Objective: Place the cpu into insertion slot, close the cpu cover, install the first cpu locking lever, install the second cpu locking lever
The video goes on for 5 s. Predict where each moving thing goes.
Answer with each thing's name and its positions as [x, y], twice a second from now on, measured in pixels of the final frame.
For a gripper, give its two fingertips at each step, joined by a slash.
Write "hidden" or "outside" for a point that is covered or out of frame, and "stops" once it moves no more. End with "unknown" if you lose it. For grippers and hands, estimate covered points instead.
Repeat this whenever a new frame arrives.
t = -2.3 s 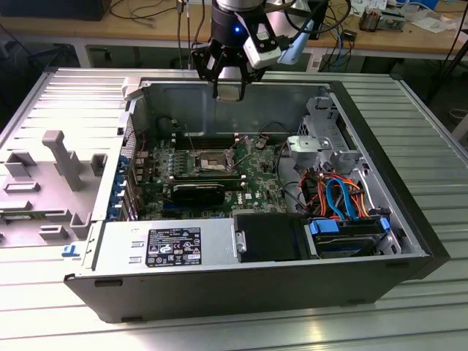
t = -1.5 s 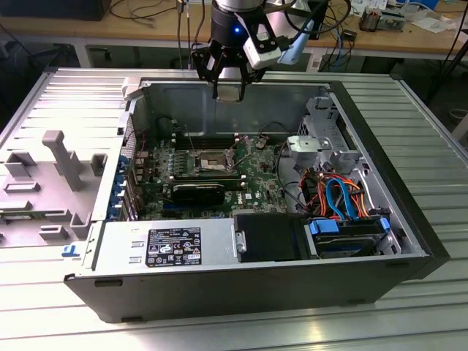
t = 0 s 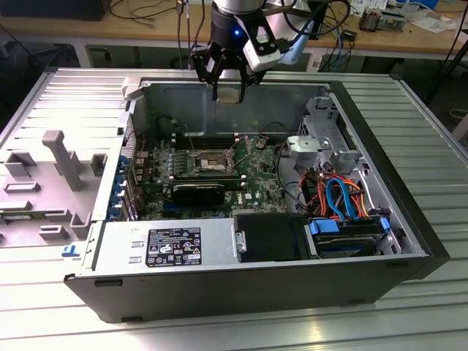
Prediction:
silver CPU chip: [228, 96] [226, 99] [224, 102] [222, 106] [220, 109] [219, 111] [218, 113] [217, 115] [217, 116] stops
gripper: [239, 98]/[216, 97] [239, 100]/[216, 99] [238, 103]/[216, 102] [236, 106]/[214, 105] [231, 111]/[209, 110] [230, 114]/[207, 113] [229, 116]/[206, 115] [228, 118]/[205, 117] [228, 119]/[205, 119] stops

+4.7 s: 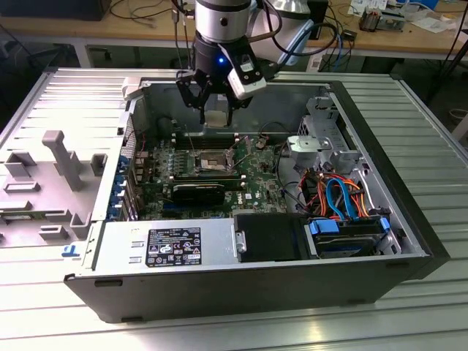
silver CPU chip: [216, 118] [215, 120] [215, 121] [214, 122] [214, 123] [214, 125] [214, 126] stops
gripper: [227, 121]/[204, 121] [226, 122]/[204, 122] [226, 123]/[203, 123] [226, 124]/[203, 124] [225, 126]/[203, 125] [225, 127]/[203, 126] [225, 128]/[202, 127] stops

